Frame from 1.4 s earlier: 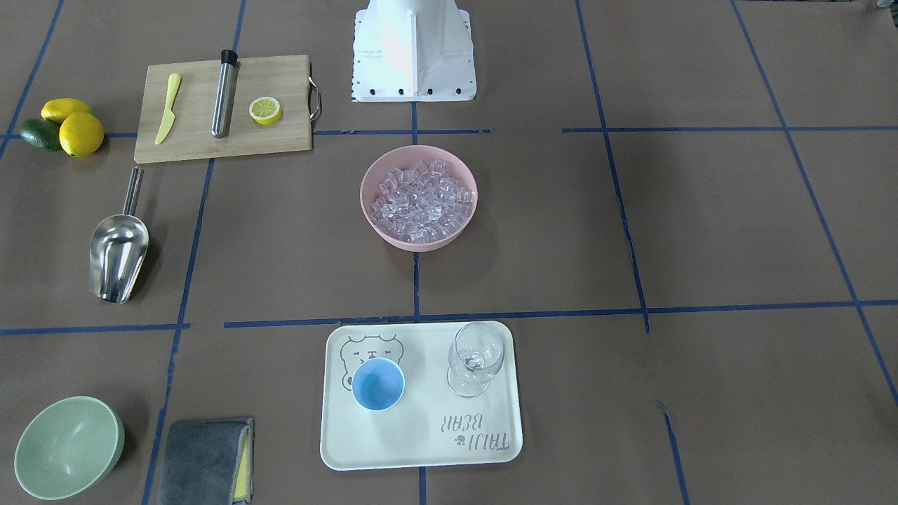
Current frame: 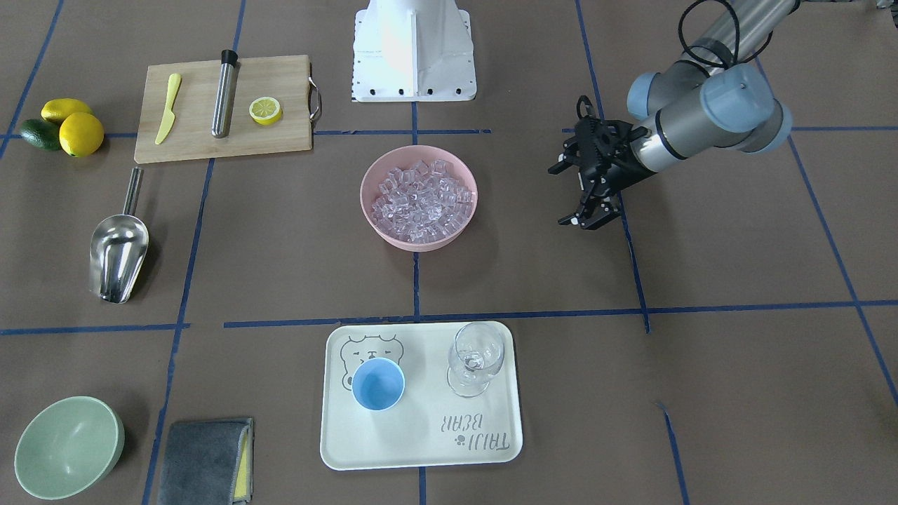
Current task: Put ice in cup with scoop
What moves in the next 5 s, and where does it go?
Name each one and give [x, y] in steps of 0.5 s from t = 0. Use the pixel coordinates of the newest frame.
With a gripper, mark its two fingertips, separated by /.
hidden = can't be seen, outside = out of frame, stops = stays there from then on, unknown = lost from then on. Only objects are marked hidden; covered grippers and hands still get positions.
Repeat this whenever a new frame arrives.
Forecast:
metal scoop: [121, 247] [121, 247] [121, 247] [121, 247] [121, 247] [121, 247] [120, 248] [142, 239] [180, 224] [222, 209] [302, 202]
robot's left gripper: [558, 221]/[547, 175] [507, 217]/[501, 174] [498, 223]/[492, 181] [498, 223]/[491, 182] [498, 224]/[492, 182] [499, 225]/[492, 183] [499, 225]/[492, 183] [500, 226]/[494, 184] [502, 227]/[495, 184] [507, 230]/[498, 187] [512, 233]/[503, 191]
robot's right gripper: outside outside [74, 179]/[24, 194] [135, 170]/[85, 177] [150, 182]/[102, 185] [160, 195]/[113, 197] [157, 198]/[124, 199] [145, 190]/[134, 191] [164, 168]/[153, 172] [204, 160]/[194, 166] [265, 152]/[255, 160]

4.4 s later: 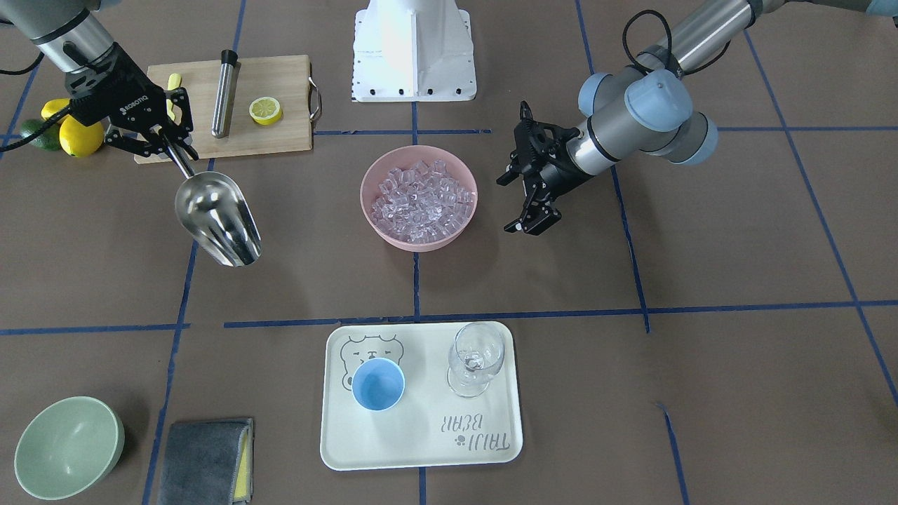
metal scoop: [212, 210] [293, 203] [329, 182] [354, 164] [356, 159] [359, 154] [363, 155] [369, 158] [374, 161] [377, 167] [380, 173]
robot's right gripper: [197, 159]/[187, 166] [258, 155]/[247, 163] [301, 132]/[291, 140] [298, 109]/[289, 116] [306, 103]/[297, 111] [312, 100]/[304, 108] [328, 108]/[321, 116] [328, 110]/[321, 119] [324, 116]/[318, 125] [313, 122]/[307, 131] [316, 133]/[310, 142]

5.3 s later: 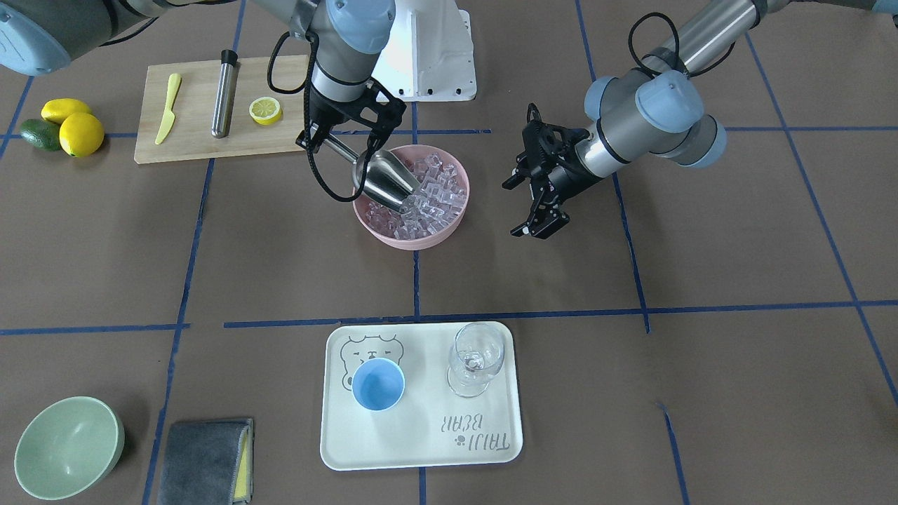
metal scoop: [382, 177] [388, 179] [392, 183] [395, 187] [399, 190] [403, 193] [404, 196] [404, 199] [403, 199] [402, 195] [400, 189]
pink bowl of ice: [411, 196] [415, 199] [418, 201] [420, 203] [424, 208] [428, 212] stops
small portion of clear ice cubes: [415, 205] [422, 209] [425, 211] [429, 214] [433, 218] [437, 222] [438, 226] [438, 230] [437, 230] [436, 227] [433, 221]
robot's right gripper: [318, 141]/[313, 149] [327, 149]/[322, 157] [328, 155]/[323, 163] [339, 160]/[334, 168] [349, 163]/[343, 171] [358, 164]/[351, 172] stops

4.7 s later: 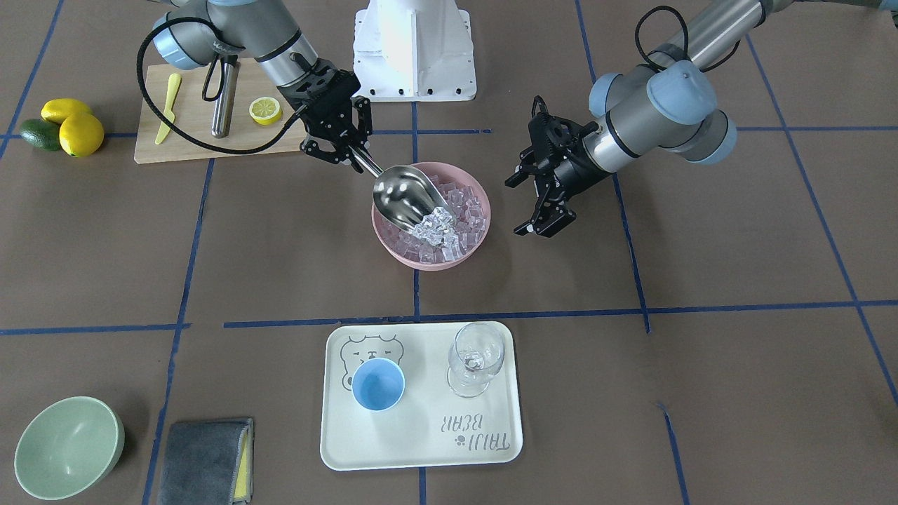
metal scoop: [401, 194] [399, 186] [389, 195] [367, 237] [345, 278] [334, 293] [327, 300] [325, 294] [323, 287] [293, 284] [222, 284]
small portion of clear ice cubes: [435, 226] [431, 218] [418, 227] [389, 269] [360, 310] [346, 325] [341, 336] [355, 355] [370, 374] [379, 386] [379, 386]
robot's right gripper: [369, 165]/[361, 172] [364, 162]/[356, 169] [362, 155]/[353, 162] [329, 186]/[319, 192] [330, 223]/[318, 228] [319, 238]/[307, 243] [311, 234]/[297, 238] [303, 224]/[290, 230] [298, 214]/[285, 220] [286, 210]/[272, 215] [224, 206]/[210, 209]

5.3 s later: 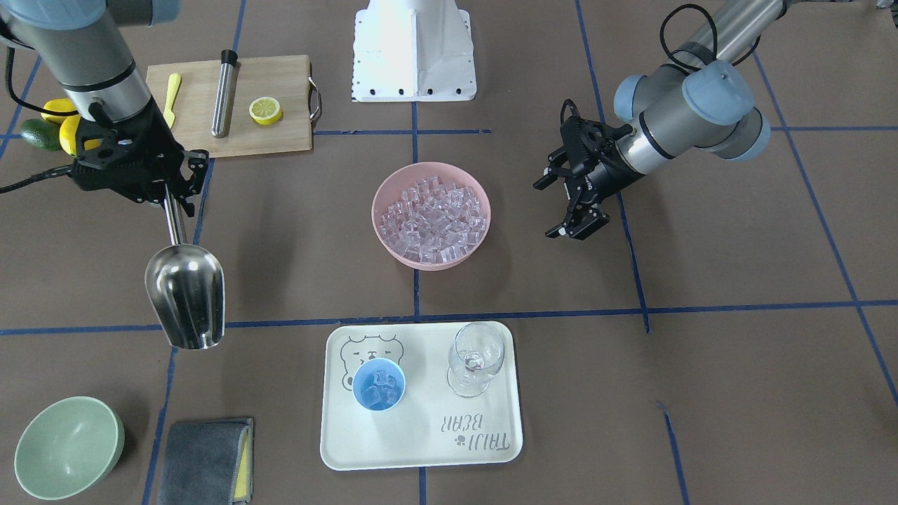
metal scoop: [184, 285] [157, 275] [130, 266] [117, 259] stops
robot's left gripper: [549, 234]/[537, 190] [568, 227]/[557, 181] [565, 221]/[556, 175] [564, 220]/[555, 173] [571, 225]/[561, 179] [647, 251]/[624, 205] [794, 266]/[749, 231] outside/[892, 225] outside outside outside
robot's right gripper: [189, 213]/[175, 215] [133, 197]/[121, 198] [138, 201]/[127, 201] [145, 208]/[134, 208] [152, 206]/[120, 206] [131, 192]/[83, 196] [11, 200]/outside outside outside outside outside

